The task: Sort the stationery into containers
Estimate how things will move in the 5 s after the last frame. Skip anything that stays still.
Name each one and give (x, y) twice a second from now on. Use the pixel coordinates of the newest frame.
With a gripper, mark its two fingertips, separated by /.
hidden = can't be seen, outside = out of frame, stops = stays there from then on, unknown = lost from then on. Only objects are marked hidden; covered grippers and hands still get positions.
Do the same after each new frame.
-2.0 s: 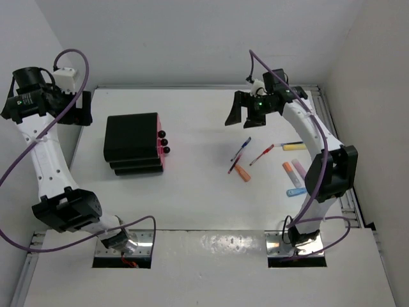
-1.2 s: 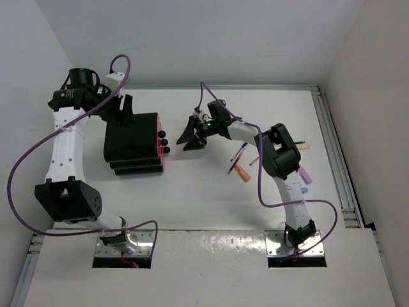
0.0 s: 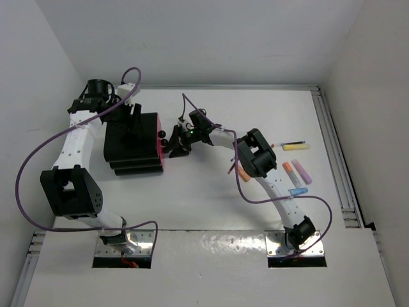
pink bottom drawer: (147, 152) (147, 152) (147, 152) (164, 150) (178, 148) stops
red pen: (262, 155) (262, 155) (262, 155) hidden (262, 155) (262, 155) (262, 155) (262, 155) (261, 154) (258, 153) (225, 138)
left gripper: (131, 138)/(142, 134) (131, 138)/(142, 134) (129, 136)/(140, 132) (127, 135)/(138, 131) (126, 135)/(137, 131) (125, 136)/(136, 133) (122, 142)/(133, 139) (119, 143)/(131, 141) (116, 143)/(128, 140) (114, 143)/(125, 140) (114, 141)/(125, 138)
right gripper: (164, 151)/(169, 157) (163, 149)/(166, 153) (163, 149)/(166, 153) (180, 145)/(182, 149) (200, 137)/(204, 142) (219, 124)/(229, 128) (251, 145)/(260, 147) (255, 152)/(264, 154) (255, 154)/(264, 155) (257, 155)/(259, 155) (224, 142)/(226, 143)

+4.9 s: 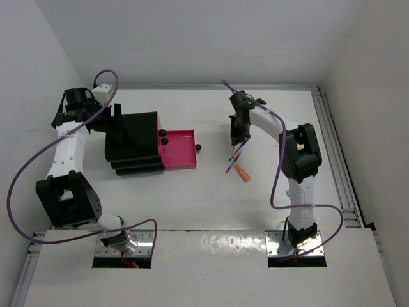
red pen: (234, 139) (186, 130) (182, 148) (183, 148) stops
blue and clear pen: (240, 150) (240, 150) (240, 150) (240, 150) (240, 150) (241, 150) (233, 144) (191, 136) (185, 142) (184, 151) (185, 152)
pink pen: (235, 162) (235, 162) (235, 162) (235, 162) (235, 162) (236, 162) (264, 171) stops
short orange highlighter: (242, 173) (242, 173) (242, 173) (242, 173) (242, 173) (242, 173) (258, 184) stops
right gripper: (233, 145)/(235, 145) (186, 133)/(188, 134) (177, 147)/(185, 148) (201, 138)/(207, 140) (243, 137)/(250, 139) (243, 146)/(248, 147) (233, 140)/(235, 141) (189, 131)/(192, 131) (182, 136)/(185, 137) (194, 134)/(202, 137) (229, 139)/(237, 143)

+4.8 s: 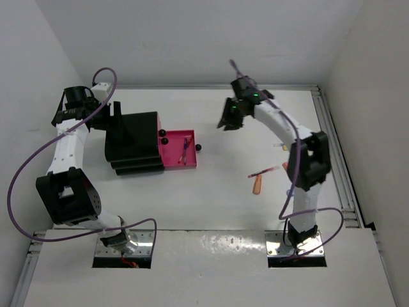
blue and clear pen: (185, 152) (185, 152) (185, 152) (185, 152) (185, 152) (185, 152) (185, 152) (182, 152) (176, 153) stops
pink pen: (264, 171) (264, 171) (263, 166) (232, 144) (192, 129) (193, 136) (193, 143) (188, 145) (185, 148) stops
short orange highlighter: (258, 184) (258, 184) (262, 188) (266, 193) stops
right gripper: (217, 128)/(224, 130) (247, 157)/(256, 162) (260, 165)/(266, 168) (230, 142)/(232, 143) (190, 127)/(192, 129) (191, 138)/(194, 139) (192, 148)/(195, 149) (187, 145)/(190, 146) (184, 145)/(187, 145) (184, 145)/(189, 146) (190, 138)/(199, 141)

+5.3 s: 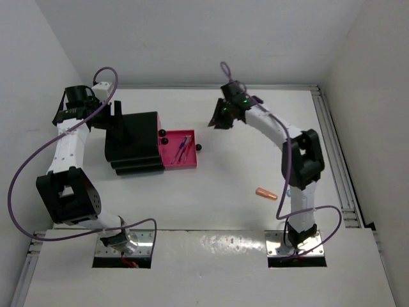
dark pen with blue end: (289, 143) (289, 143) (289, 143) (289, 143) (289, 143) (289, 143) (290, 143) (285, 143) (256, 151) (233, 159) (233, 162)
right gripper: (208, 126)/(215, 129) (279, 134)/(289, 139) (273, 138)/(283, 142) (274, 140)/(280, 137) (275, 143)/(280, 140) (276, 146)/(280, 142) (277, 145)/(279, 142) (272, 144)/(274, 141) (245, 148)/(247, 146) (224, 151)/(227, 150) (226, 153)/(236, 151)

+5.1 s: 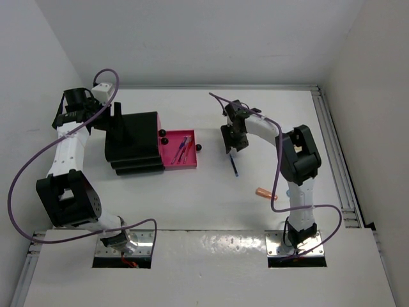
dark pen with blue end: (233, 162) (233, 162) (229, 159) (229, 159) (229, 159) (230, 159) (214, 140) (185, 130) (180, 141) (184, 149) (186, 150)
right gripper: (227, 153)/(238, 152) (233, 165)/(235, 164) (227, 158)/(232, 157) (229, 159)/(239, 157) (229, 163)/(238, 161) (231, 165)/(234, 164) (213, 146)/(215, 146) (183, 136)/(186, 137) (178, 147)/(181, 148) (179, 144)/(181, 145) (186, 138)/(189, 138)

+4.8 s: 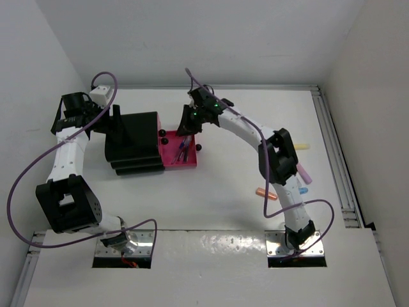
pink bottom drawer: (178, 149) (178, 149) (176, 149) (168, 150) (159, 151) (149, 151) stops
red pen: (188, 150) (188, 150) (186, 149) (179, 150) hidden hidden hidden hidden hidden hidden hidden
blue and clear pen: (179, 150) (179, 150) (177, 150) (171, 150) hidden hidden hidden hidden hidden hidden hidden
pink pen: (184, 150) (184, 150) (181, 149) (175, 150) hidden hidden hidden hidden hidden hidden hidden
dark pen with blue end: (186, 150) (186, 150) (184, 149) (177, 150) hidden hidden hidden hidden hidden hidden hidden
right gripper: (176, 135)/(179, 136) (202, 142)/(204, 143) (200, 148)/(201, 149) (187, 153)/(190, 155) (177, 156)/(181, 158) (167, 157)/(173, 160) (167, 155)/(173, 158) (164, 147)/(172, 151) (162, 142)/(170, 147) (161, 141)/(166, 145) (161, 141)/(163, 145)

